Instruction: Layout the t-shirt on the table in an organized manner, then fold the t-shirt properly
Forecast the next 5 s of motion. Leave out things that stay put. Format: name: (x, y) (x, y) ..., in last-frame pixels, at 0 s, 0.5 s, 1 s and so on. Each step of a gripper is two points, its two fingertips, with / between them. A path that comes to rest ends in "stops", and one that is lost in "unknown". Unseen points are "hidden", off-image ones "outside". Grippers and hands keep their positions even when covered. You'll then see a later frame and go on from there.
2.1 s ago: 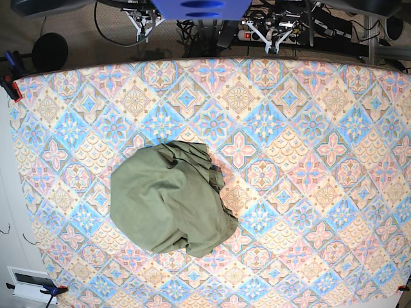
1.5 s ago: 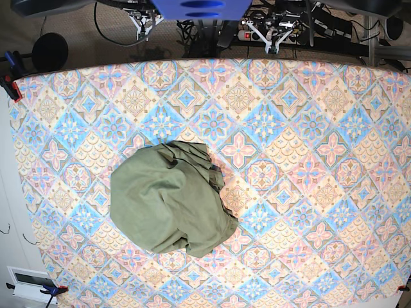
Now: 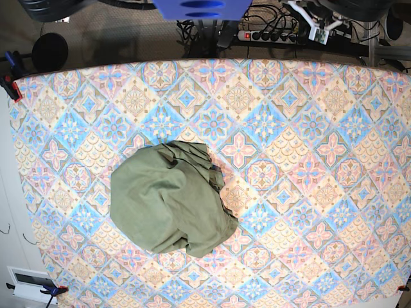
olive green t-shirt: (171, 198) (171, 198) (171, 198) (171, 198) (171, 198) (169, 194) (162, 182) (158, 175) stops
robot's left gripper: (300, 33)/(299, 32) (299, 81)/(299, 81) (288, 115)/(287, 115) (289, 115)/(279, 114) (289, 114)/(279, 113) (286, 122)/(275, 121) (290, 156)/(278, 154) (272, 204)/(260, 202) (220, 227)/(200, 222) (191, 197)/(175, 190) (217, 180)/(217, 180)
robot's right gripper: (69, 12)/(69, 12) (79, 66)/(79, 66) (131, 129)/(126, 130) (167, 150)/(146, 156) (172, 164)/(155, 169) (134, 145)/(134, 145) (104, 123)/(103, 123) (114, 114)/(113, 115) (119, 113)/(119, 113) (119, 118)/(118, 118) (116, 137)/(115, 138)

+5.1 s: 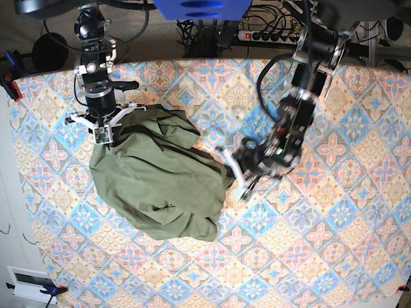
olive green t-shirt: (158, 175) (159, 176) (158, 175) (158, 175) (157, 175) (173, 175) (200, 175) (228, 172) stops
robot's left gripper: (228, 163)/(228, 163) (254, 158)/(254, 158) (243, 200)/(222, 201) (225, 203)/(205, 208) (194, 192)/(189, 192) (229, 202)/(228, 202) (302, 191)/(301, 192) (326, 178)/(324, 178) (323, 173)/(322, 173) (323, 169)/(322, 169) (322, 169)/(321, 169)
robot's right gripper: (111, 142)/(111, 142) (104, 149)/(104, 149) (109, 131)/(108, 131) (109, 131)/(109, 131) (109, 131)/(109, 131) (109, 134)/(108, 134) (137, 138)/(131, 140) (159, 122)/(144, 129) (167, 103)/(153, 111) (171, 114)/(157, 121) (165, 127)/(158, 130)

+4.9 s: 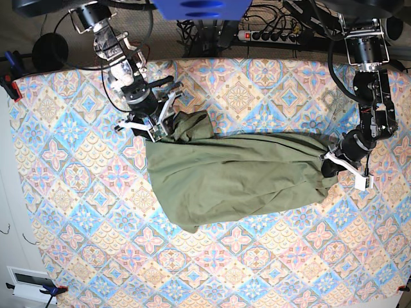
olive green t-shirt: (227, 173) (227, 173) (227, 184) (212, 200) (205, 206) (208, 201) (215, 200) stops
robot's left gripper: (322, 169)/(321, 169) (323, 170)/(321, 170) (317, 207)/(316, 207) (307, 257)/(306, 257) (281, 295)/(280, 295) (301, 215)/(298, 216) (315, 181)/(306, 188) (316, 190)/(305, 194) (310, 178)/(299, 181) (290, 186)/(290, 186) (302, 184)/(301, 185)
robot's right gripper: (167, 126)/(156, 132) (161, 131)/(160, 131) (115, 174)/(115, 174) (80, 224)/(79, 224) (69, 248)/(68, 248) (118, 205)/(101, 203) (128, 209)/(112, 207) (141, 195)/(131, 196) (144, 183)/(144, 183) (143, 185)/(143, 185) (134, 181)/(134, 181)

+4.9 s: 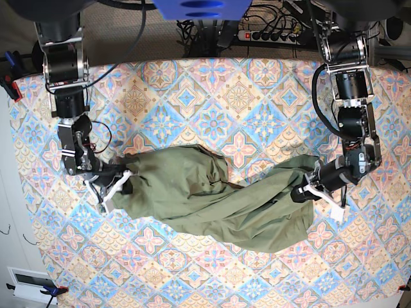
olive green t-shirt: (216, 200) (217, 200) (217, 200) (217, 200) (217, 200) (217, 200) (217, 200) (218, 200) (218, 200) (218, 200) (229, 198)
robot's left gripper: (293, 191)/(293, 191) (314, 162)/(305, 172) (297, 178)/(289, 189) (291, 186)/(291, 187) (296, 179)/(295, 180) (297, 177)/(292, 188) (292, 170)/(288, 184) (308, 154)/(304, 168) (295, 166)/(291, 179) (297, 182)/(297, 183) (343, 201)/(343, 201)
robot's right gripper: (133, 182)/(133, 182) (136, 181)/(136, 181) (137, 181)/(136, 181) (137, 181)/(136, 181) (136, 181)/(136, 181) (136, 181)/(136, 181) (136, 181)/(136, 181) (136, 181)/(136, 181) (137, 181)/(137, 181) (138, 179)/(138, 179) (119, 186)/(117, 186)

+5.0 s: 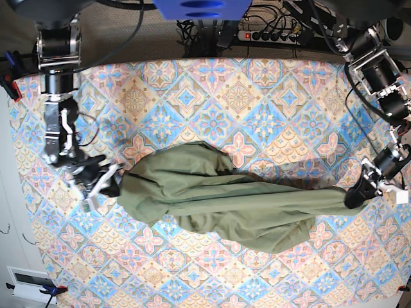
olive green t-shirt: (229, 198) (236, 195) (246, 190) (256, 183) (256, 182) (256, 182) (255, 182) (255, 182) (255, 182) (244, 193) (210, 224)
robot's left gripper: (343, 201)/(343, 201) (343, 173)/(343, 173) (340, 135)/(340, 135) (330, 123)/(329, 123) (331, 119)/(330, 119) (330, 119)/(329, 119) (327, 119)/(326, 119) (326, 119)/(325, 119) (326, 120)/(325, 120) (317, 158)/(316, 158) (328, 255)/(328, 255)
robot's right gripper: (119, 186)/(117, 186) (124, 193)/(109, 197) (156, 186)/(142, 196) (149, 175)/(135, 185) (161, 163)/(153, 179) (154, 194)/(148, 209) (154, 193)/(153, 206) (157, 192)/(157, 205) (151, 190)/(151, 201) (137, 225)/(137, 226) (91, 286)/(90, 286)

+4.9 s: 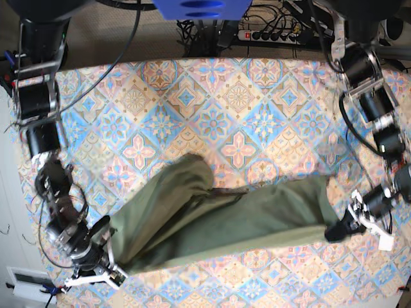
olive green t-shirt: (212, 215) (202, 261) (193, 277) (208, 237) (227, 196) stops
robot's left gripper: (326, 230)/(325, 230) outside outside (348, 224)/(347, 225) (344, 150)/(343, 150) (347, 147)/(346, 147) (349, 146)/(344, 147) (349, 146)/(344, 147) (348, 146)/(343, 147) (345, 145)/(340, 146) (344, 145)/(339, 147)
robot's right gripper: (98, 271)/(97, 271) outside outside (58, 222)/(58, 222) (76, 142)/(76, 142) (140, 147)/(128, 159) (146, 176)/(133, 183) (168, 161)/(157, 165) (173, 164)/(162, 167) (171, 182)/(160, 185) (181, 169)/(171, 172)

